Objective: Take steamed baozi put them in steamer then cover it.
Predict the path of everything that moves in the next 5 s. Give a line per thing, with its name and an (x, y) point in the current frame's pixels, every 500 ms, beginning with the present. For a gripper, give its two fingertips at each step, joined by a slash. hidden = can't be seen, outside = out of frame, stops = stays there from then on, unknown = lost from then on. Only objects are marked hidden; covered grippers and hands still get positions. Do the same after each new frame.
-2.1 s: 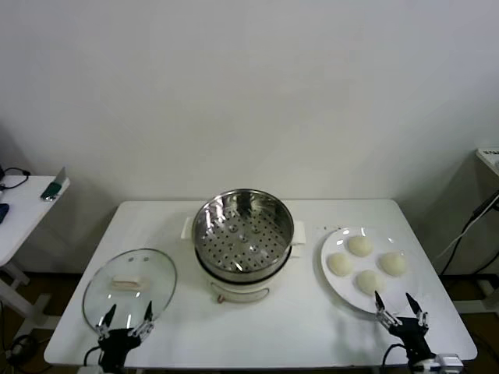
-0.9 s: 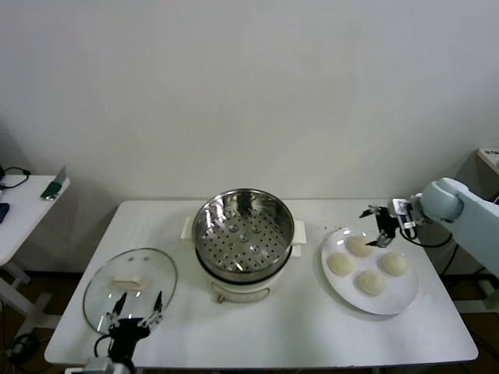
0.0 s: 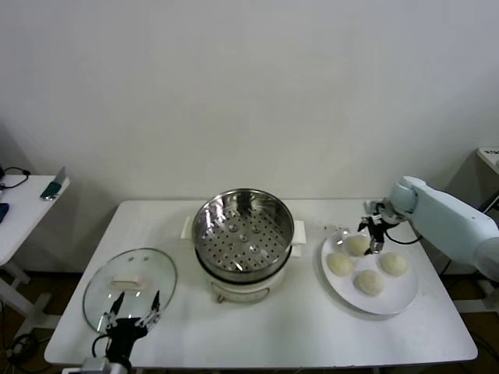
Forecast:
white baozi: (359, 245) (356, 242) (305, 214) (262, 195) (248, 214) stops
white baozi: (340, 263) (340, 263) (340, 263) (340, 263) (340, 263) (340, 263) (340, 263) (340, 263) (340, 263) (340, 263) (338, 250)
robot's left gripper: (123, 292)/(157, 291) (119, 292)/(154, 290) (117, 289)/(152, 287) (113, 289)/(148, 286) stops
robot's right gripper: (361, 233)/(367, 256) (357, 231)/(361, 245) (302, 170)/(315, 184) (250, 201)/(270, 206) (241, 213)/(261, 216) (234, 208)/(261, 213) (297, 174)/(319, 196) (351, 228)/(361, 257) (348, 244)/(352, 271) (344, 252)/(346, 273) (345, 243)/(348, 261)

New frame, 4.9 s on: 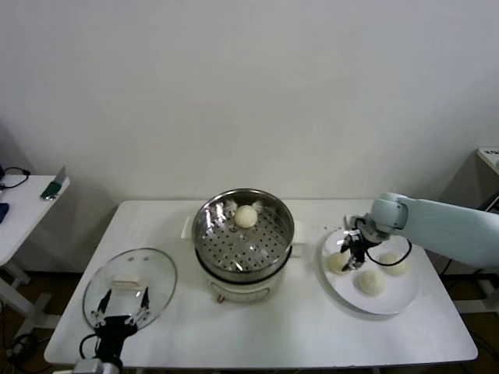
white baozi: (340, 262) (329, 201) (248, 206) (222, 228) (218, 234) stops
white baozi: (370, 282) (370, 282) (370, 282) (370, 282) (370, 282) (370, 282) (370, 282) (371, 282) (372, 281) (338, 262) (283, 229)
robot's right gripper: (344, 251)/(347, 268) (322, 185)/(324, 203) (240, 195)/(243, 215) (223, 220)/(226, 239) (229, 210)/(234, 237) (329, 208)/(341, 236) (369, 249)/(381, 277) (375, 268)/(385, 297) (372, 270)/(379, 294) (363, 243)/(373, 264) (276, 192)/(298, 207)

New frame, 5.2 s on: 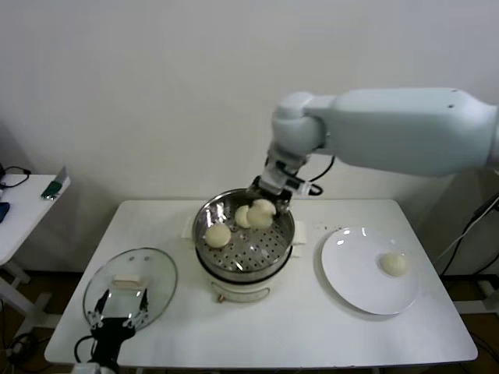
white baozi: (260, 216) (244, 245) (237, 257) stops
white baozi: (394, 263) (394, 263) (394, 263) (394, 263) (394, 263) (394, 263) (394, 263) (391, 256) (367, 224) (312, 222) (268, 223)
robot's right gripper: (249, 214)/(273, 225) (232, 247)/(256, 252) (226, 254)/(255, 258) (268, 209)/(297, 224) (375, 212)/(393, 239) (401, 241)/(411, 268) (396, 249)/(403, 275) (396, 252)/(401, 274) (362, 196)/(368, 218) (289, 188)/(296, 212) (270, 215)/(278, 237)

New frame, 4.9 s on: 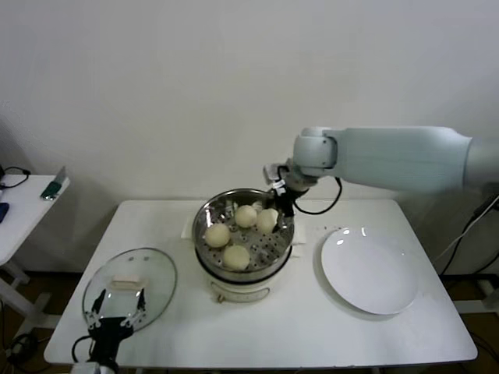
white baozi: (268, 221) (267, 234) stops
glass lid with white handle: (129, 291) (129, 291) (129, 291) (129, 291) (129, 291) (129, 291) (129, 291) (129, 291) (129, 291) (127, 290) (128, 275)
robot's left gripper: (104, 290)/(142, 289) (103, 290)/(141, 288) (102, 289)/(140, 287) (101, 281)/(139, 280) (95, 270)/(134, 273) (80, 259)/(117, 268) (100, 275)/(117, 289) (112, 272)/(122, 287) (114, 264)/(120, 278) (118, 269)/(120, 273) (106, 259)/(107, 260)
robot's right gripper: (270, 211)/(278, 234) (267, 222)/(275, 245) (263, 204)/(270, 232) (271, 144)/(258, 170) (337, 145)/(313, 162) (379, 222)/(350, 232) (391, 268)/(359, 274) (403, 277)/(370, 281) (410, 284)/(375, 285) (411, 285)/(376, 286) (418, 286)/(382, 287)

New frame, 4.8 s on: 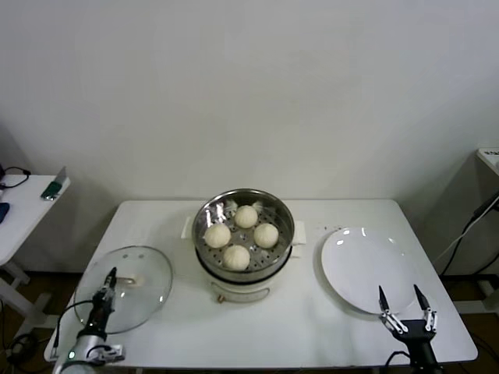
glass lid with white handle: (123, 289) (134, 254) (156, 226) (212, 222) (239, 225) (242, 230) stops
robot's left gripper: (115, 268)/(115, 269) (91, 227)/(93, 229) (135, 201)/(136, 203) (196, 194)/(197, 196) (232, 197)/(232, 199) (233, 202)/(234, 204) (231, 204)/(231, 206) (230, 203)/(233, 214) (200, 204)/(221, 226) (139, 228)/(172, 237) (108, 255)/(142, 255)
robot's right gripper: (415, 285)/(380, 286) (421, 288)/(385, 288) (417, 288)/(382, 288) (421, 288)/(385, 288) (431, 290)/(395, 288) (441, 291)/(403, 287) (443, 292)/(405, 287) (437, 291)/(400, 287) (429, 291)/(394, 287) (419, 281)/(384, 279) (412, 283)/(378, 281)

